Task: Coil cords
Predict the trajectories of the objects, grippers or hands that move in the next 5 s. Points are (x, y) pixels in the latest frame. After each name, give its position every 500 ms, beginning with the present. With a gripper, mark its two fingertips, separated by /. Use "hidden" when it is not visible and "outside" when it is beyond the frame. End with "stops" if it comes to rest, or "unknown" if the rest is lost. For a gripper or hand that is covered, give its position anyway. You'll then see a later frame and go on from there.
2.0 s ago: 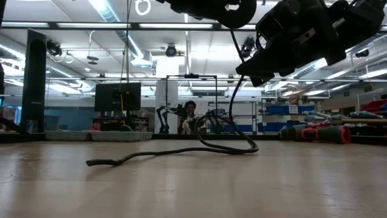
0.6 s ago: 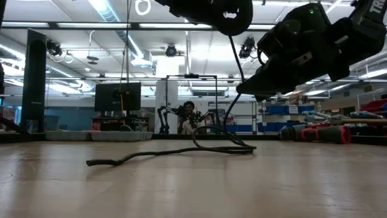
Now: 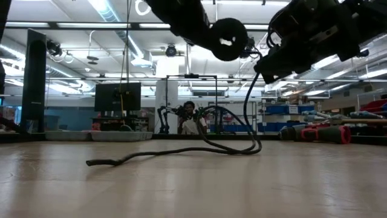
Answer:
black cord: (218, 132) (219, 130) (220, 128) (213, 123) (209, 118) (215, 118) (224, 124) (224, 124) (224, 124) (225, 122) (231, 116)
black spool: (228, 39) (231, 45) (235, 50) (239, 44) (244, 36) (247, 23) (250, 24) (253, 21) (255, 18) (261, 10) hidden
robot's left gripper: (221, 51)/(221, 51) (228, 71)/(228, 71) (224, 64)/(224, 64) (230, 49)/(230, 49) (235, 42)/(235, 42) (239, 35)/(239, 35) (241, 38)/(241, 38) (245, 37)/(245, 37) (247, 34)/(247, 34) (253, 22)/(253, 22) (256, 1)/(256, 1)
robot's right gripper: (257, 69)/(257, 69) (275, 62)/(275, 62) (267, 51)/(267, 51) (243, 34)/(243, 34) (227, 40)/(227, 40) (227, 37)/(226, 37) (231, 40)/(229, 43) (233, 42)/(231, 44) (238, 54)/(236, 56) (232, 44)/(231, 45) (233, 46)/(231, 48)

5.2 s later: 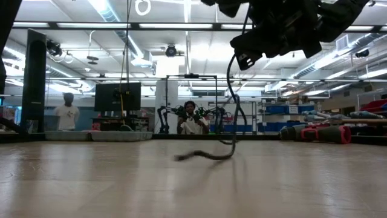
black cord: (235, 112) (241, 109) (244, 106) (245, 104) (246, 104) (249, 104) (245, 96) (242, 91) (245, 93) stops
robot's right gripper: (233, 43)/(232, 45) (240, 46)/(238, 48) (242, 47)/(240, 49) (243, 47)/(240, 49) (243, 46)/(240, 49) (244, 51)/(243, 52) (241, 53)/(240, 53) (232, 31)/(232, 31) (237, 47)/(237, 47) (229, 44)/(229, 44) (227, 50)/(227, 50)

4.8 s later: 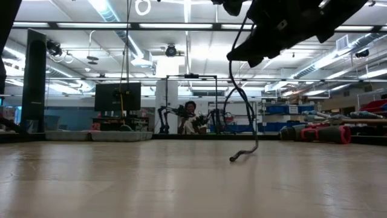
black cord: (242, 97) (244, 92) (241, 85) (263, 89) (268, 90) (246, 87) (238, 83) (240, 80) (238, 76) (243, 66) (241, 56)
black spool: hidden hidden hidden hidden (250, 31) (253, 24) (256, 17) (257, 13) (257, 18) (258, 18) (263, 10)
robot's left gripper: outside outside outside (251, 34)/(251, 34) (243, 43)/(243, 43) (246, 34)/(246, 34) (246, 28)/(246, 28) (248, 25)/(248, 25) (250, 32)/(250, 32) (252, 29)/(252, 29) (260, 19)/(260, 19)
robot's right gripper: (229, 59)/(229, 59) (233, 47)/(233, 47) (238, 28)/(238, 28) (258, 53)/(258, 53) (259, 30)/(259, 30) (239, 30)/(239, 30) (232, 26)/(232, 26) (242, 11)/(242, 12) outside/(236, 3) outside outside

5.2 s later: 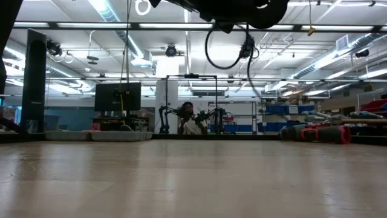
black cord: (241, 51) (240, 50) (240, 51) (238, 55) (230, 57) (230, 56) (231, 53) (234, 51) (235, 50) (230, 48) (226, 50)
black spool: (265, 7) (267, 4) (269, 2) (269, 3) (267, 3) (268, 1) (266, 0) hidden (269, 0) hidden (266, 0)
robot's left gripper: (260, 13)/(260, 13) (266, 1)/(266, 0) (266, 4)/(266, 4) (266, 15)/(266, 15) (265, 17)/(265, 17) (265, 9)/(265, 9) outside outside outside outside outside
robot's right gripper: outside outside outside outside outside outside (260, 52)/(257, 54) (247, 46)/(244, 51) (238, 43)/(235, 47) (230, 27)/(226, 33) (234, 34)/(229, 40)

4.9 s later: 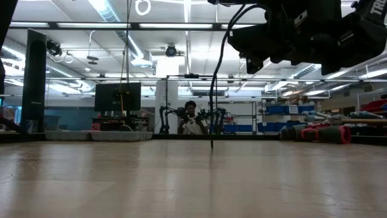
black cord: (226, 50) (227, 51) (230, 53) (232, 60) (235, 79) (246, 96) (267, 101) (271, 108) (269, 110) (266, 109) (264, 108)
black spool: (266, 0) (266, 0) (269, 1) (270, 0) (270, 1) (268, 4) (262, 16) (258, 23) (259, 18) (261, 13) (259, 12)
robot's left gripper: outside (269, 6)/(269, 6) (272, 8)/(272, 8) (272, 8)/(272, 8) (271, 9)/(271, 9) (267, 15)/(267, 15) (254, 36)/(254, 36) (254, 36)/(254, 36) (255, 30)/(255, 30) (259, 23)/(259, 23) (257, 25)/(257, 25)
robot's right gripper: (233, 34)/(229, 41) (237, 38)/(232, 43) (234, 29)/(230, 35) (225, 35)/(224, 36) (229, 74)/(229, 74) (227, 84)/(227, 84) (248, 71)/(248, 71) (258, 46)/(258, 47) (239, 23)/(239, 23) (234, 26)/(234, 26) (228, 20)/(227, 20)

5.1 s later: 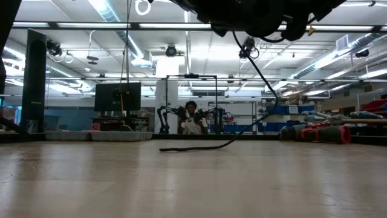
black cord: (264, 108) (268, 105) (272, 102) (272, 97) (269, 96) (263, 101) (272, 111) (253, 113) (235, 115) (239, 113) (240, 113)
black spool: (259, 12) (259, 10) (258, 8) (256, 11) (257, 10) (256, 7) (260, 3) (262, 1) (261, 1) hidden hidden
robot's left gripper: (257, 25)/(257, 25) (259, 14)/(259, 14) (252, 24)/(252, 24) (250, 24)/(250, 24) (250, 15)/(250, 15) (250, 15)/(250, 15) (251, 10)/(251, 10) (256, 3)/(256, 3) (257, 1)/(257, 1) outside outside
robot's right gripper: (227, 21)/(227, 21) (244, 37)/(244, 37) (238, 19)/(238, 20) (233, 1)/(233, 2) (232, 8)/(231, 9) (234, 13)/(233, 16) (258, 39)/(253, 46) (289, 69)/(286, 75) (274, 63)/(268, 71) (262, 64)/(254, 72) (242, 81)/(238, 85)

